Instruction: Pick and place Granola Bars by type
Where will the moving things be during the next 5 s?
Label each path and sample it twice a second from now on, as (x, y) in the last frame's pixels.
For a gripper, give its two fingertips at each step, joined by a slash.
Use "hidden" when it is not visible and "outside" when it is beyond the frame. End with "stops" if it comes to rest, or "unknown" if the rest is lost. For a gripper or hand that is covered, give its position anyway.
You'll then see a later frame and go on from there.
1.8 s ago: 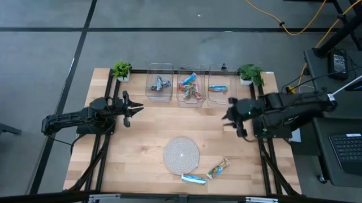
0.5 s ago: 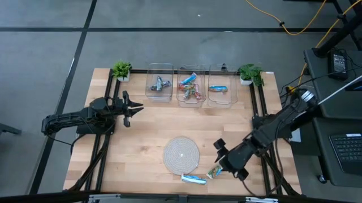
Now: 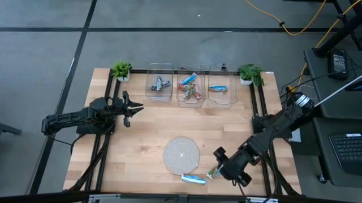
blue and gold granola bar: (218, 169) (218, 169) (218, 169) (218, 169) (217, 167) (215, 168) (211, 161) (211, 142) (214, 124) (219, 108) (222, 98)
robot's right gripper: (227, 179)/(218, 169) (224, 177)/(216, 168) (223, 176)/(215, 167) (220, 171)/(214, 162) (218, 170)/(215, 165) (215, 170)/(214, 169) (209, 167)/(208, 166) (208, 144)/(207, 143) (210, 127)/(210, 126) (215, 107)/(215, 107) (220, 91)/(221, 90)

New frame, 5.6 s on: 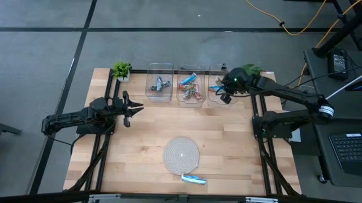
blue and gold granola bar: (226, 86) (222, 89) (219, 92) (218, 94) stops
robot's right gripper: (222, 87)/(223, 86) (222, 91)/(222, 90) (217, 93)/(218, 92) (217, 94)/(217, 94) (217, 95)/(218, 93) (217, 92)/(219, 88) (218, 100)/(219, 96) (213, 122)/(213, 117) (202, 156)/(199, 151) (198, 173)/(195, 169) (203, 182)/(197, 173)

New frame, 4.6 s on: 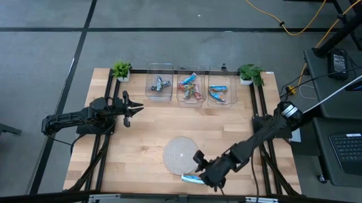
blue and white granola bar: (194, 179) (194, 179) (194, 179) (194, 179) (193, 179) (194, 176) (196, 164) (205, 143) (224, 99) (224, 87) (224, 81)
robot's right gripper: (199, 176)/(195, 172) (204, 183)/(197, 173) (205, 187)/(198, 178) (202, 183)/(197, 173) (202, 181)/(199, 176) (200, 177)/(200, 177) (201, 165)/(201, 165) (210, 144)/(210, 144) (228, 106)/(228, 106) (234, 91)/(234, 91) (228, 86)/(228, 86)

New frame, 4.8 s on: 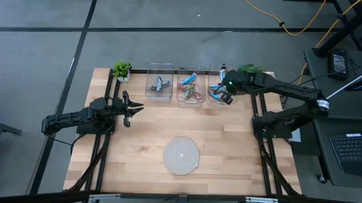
blue and white granola bar: (224, 80) (224, 83) (224, 86) (223, 86) (222, 89) stops
robot's right gripper: (228, 87)/(228, 87) (223, 91)/(223, 91) (225, 91)/(225, 91) (223, 91)/(223, 91) (213, 95)/(215, 92) (213, 132)/(213, 132) (234, 126)/(234, 126) (227, 121)/(226, 120) (227, 111)/(227, 110) stops

